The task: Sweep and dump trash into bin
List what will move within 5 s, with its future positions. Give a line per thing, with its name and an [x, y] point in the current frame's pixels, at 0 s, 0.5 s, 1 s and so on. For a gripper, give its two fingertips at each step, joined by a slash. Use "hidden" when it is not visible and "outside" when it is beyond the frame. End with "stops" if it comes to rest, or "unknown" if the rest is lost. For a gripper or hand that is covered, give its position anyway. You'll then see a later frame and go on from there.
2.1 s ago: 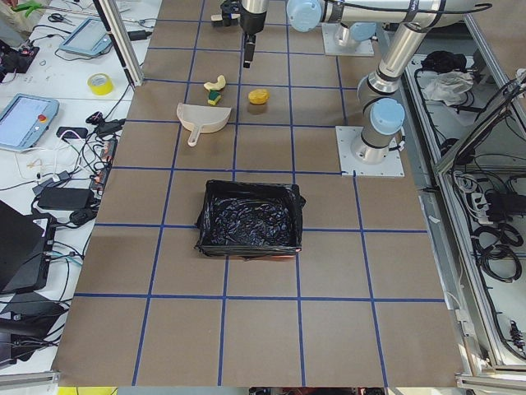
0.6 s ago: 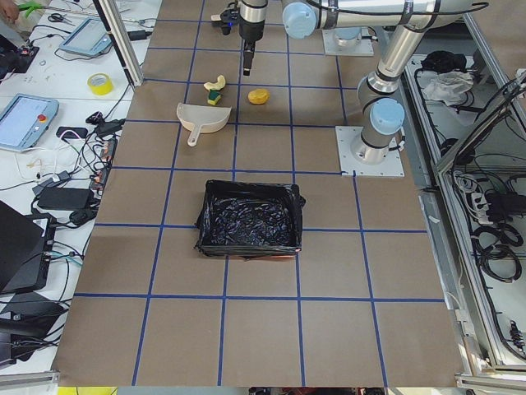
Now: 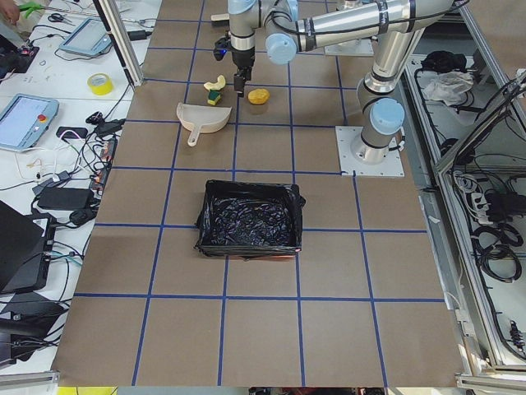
beige hand brush with black bristles: [233, 19] [233, 17] [233, 16] [233, 16] [233, 16] [232, 15] [229, 11] [226, 9] [225, 19] [227, 32] [231, 47]
robot's left gripper: [242, 96]/[248, 81] [219, 112]/[232, 99] [200, 118]/[222, 113] [196, 126]/[218, 124] [188, 128]/[211, 129] [187, 134]/[209, 135] [188, 136]/[208, 137] [190, 136]/[205, 137] stops
robot's right gripper: outside [255, 7]/outside [255, 13]/[251, 3] [252, 16]/[249, 7] [252, 16]/[249, 9] [251, 15]/[250, 11] [249, 11]/[248, 9] [245, 8]/[244, 5] [244, 18]/[244, 16] [247, 34]/[248, 32] [255, 52]/[256, 49]

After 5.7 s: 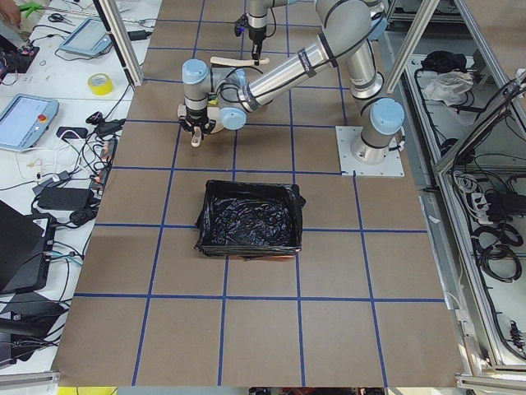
beige hand brush with black bristles: [236, 65] [234, 71] [231, 77] [230, 83] [228, 88] [227, 93] [228, 97] [231, 100] [227, 95] [222, 88] [216, 81]
robot's right gripper: [256, 66]/[257, 63] [253, 73]/[254, 70] [251, 81]/[252, 78] [247, 89]/[248, 86] [245, 97]/[246, 94] [244, 100]/[245, 97] [247, 104]/[249, 101] [249, 104]/[251, 102] [246, 90]/[247, 87] [237, 74]/[237, 70] [235, 80]/[235, 77]

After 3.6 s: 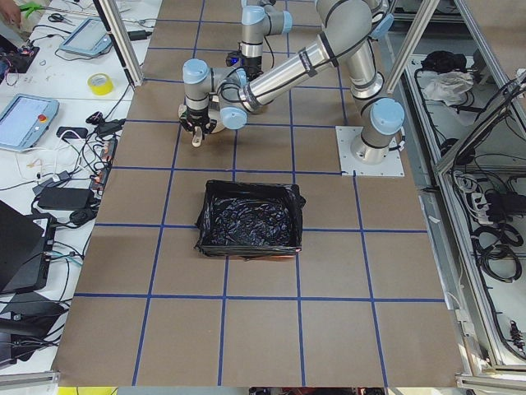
beige dustpan: [204, 121] [204, 121] [204, 121] [204, 121] [204, 121] [204, 121] [204, 120] [218, 120] [239, 120] [260, 120] [262, 121]
beige hand brush with black bristles: [231, 100] [226, 94] [221, 87] [216, 80] [218, 87] [220, 94] [223, 81] [235, 77] [252, 81] [269, 85] [272, 90]
robot's left gripper: [195, 137]/[203, 138] [195, 137]/[203, 138] [195, 137]/[203, 138] [196, 137]/[203, 138] [196, 137]/[203, 138] [195, 137]/[203, 138] [195, 136]/[203, 137] [208, 136]/[215, 138] [243, 131]/[250, 132] [254, 135]/[262, 137] [254, 137]/[262, 138]
robot's right gripper: [249, 104]/[251, 102] [244, 85]/[245, 82] [237, 75]/[237, 71] [235, 81]/[235, 78] [234, 90]/[235, 87] [240, 96]/[241, 94] [245, 77]/[246, 74] [270, 56]/[271, 53] [291, 65]/[291, 62] [294, 81]/[294, 78] [295, 87]/[295, 84]

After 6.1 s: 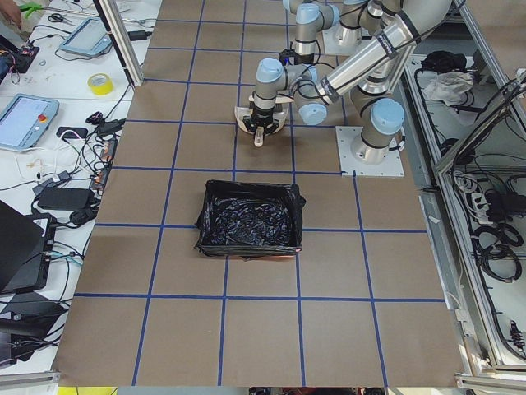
beige dustpan: [261, 122] [261, 122] [261, 122] [259, 121] [251, 118] [244, 115] [241, 123] [252, 175] [264, 226] [267, 234] [265, 232]
beige hand brush with black bristles: [277, 102] [273, 95] [256, 71] [241, 48] [236, 36] [231, 24] [227, 15] [229, 15] [230, 16] [235, 17] [235, 17]
yellow and green sponge: hidden hidden hidden hidden hidden hidden [229, 131] [242, 181] [255, 230] [254, 236] [256, 237]
pale yellow curved peel: hidden hidden hidden hidden hidden hidden [244, 126] [257, 175] [270, 224] [270, 233] [267, 235]
orange-yellow potato-shaped item: hidden [256, 110] [256, 110] [254, 109] [242, 107] [230, 106] [224, 115] [235, 166] [247, 216] [244, 221] [235, 216]
robot's left gripper: [255, 138]/[262, 139] [255, 138]/[262, 139] [254, 138]/[262, 139] [254, 137]/[261, 138] [248, 131]/[256, 132] [238, 133]/[245, 132] [247, 155]/[256, 154] [267, 208]/[277, 207] [275, 258]/[286, 256] [267, 261]/[279, 260] [254, 244]/[266, 243]
robot's right gripper: [301, 102]/[301, 99] [298, 96]/[298, 93] [274, 66]/[274, 63] [265, 52]/[266, 49] [256, 38]/[257, 35] [247, 18]/[247, 15] [245, 14]/[246, 11] stops

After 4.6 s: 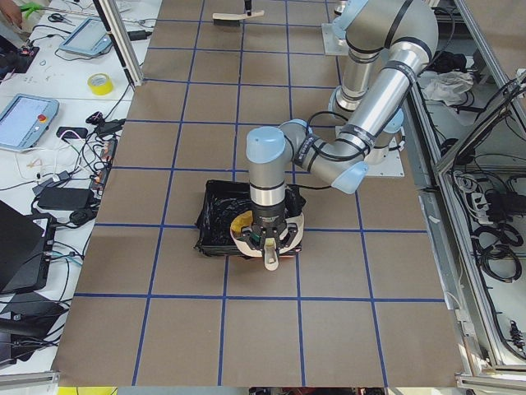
beige dustpan: [267, 235] [264, 231] [253, 220] [231, 207] [206, 192] [182, 178] [178, 161] [181, 143] [184, 125] [190, 126] [196, 126]
yellow and green sponge: [254, 236] [256, 237] hidden hidden hidden [242, 241] stops
orange-yellow potato-shaped item: [243, 221] [235, 215] [229, 205] stops
robot's left gripper: [265, 259]/[277, 259] [252, 241]/[264, 240] [228, 217]/[239, 217] [215, 201]/[227, 202] [211, 186]/[223, 188] [161, 158]/[172, 164] [140, 150]/[149, 159] [148, 147]/[157, 156] [169, 152]/[179, 156] [186, 152]/[195, 153] [194, 148]/[202, 149]
robot's right gripper: [249, 18]/[249, 11] [246, 15]/[247, 7] [243, 3]/outside outside outside outside outside stops

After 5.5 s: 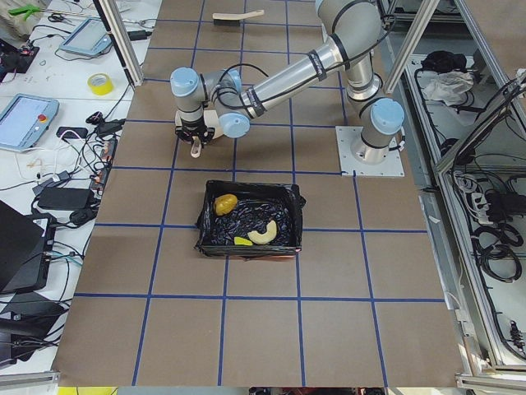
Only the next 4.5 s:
robot's left gripper: [194, 145]/[202, 145] [194, 142]/[202, 143] [194, 141]/[202, 142] [194, 142]/[202, 142] [194, 134]/[205, 134] [201, 107]/[217, 107] [228, 74]/[249, 67] [249, 66]/[262, 51] [251, 69]/[253, 51] [240, 75]/[238, 58]

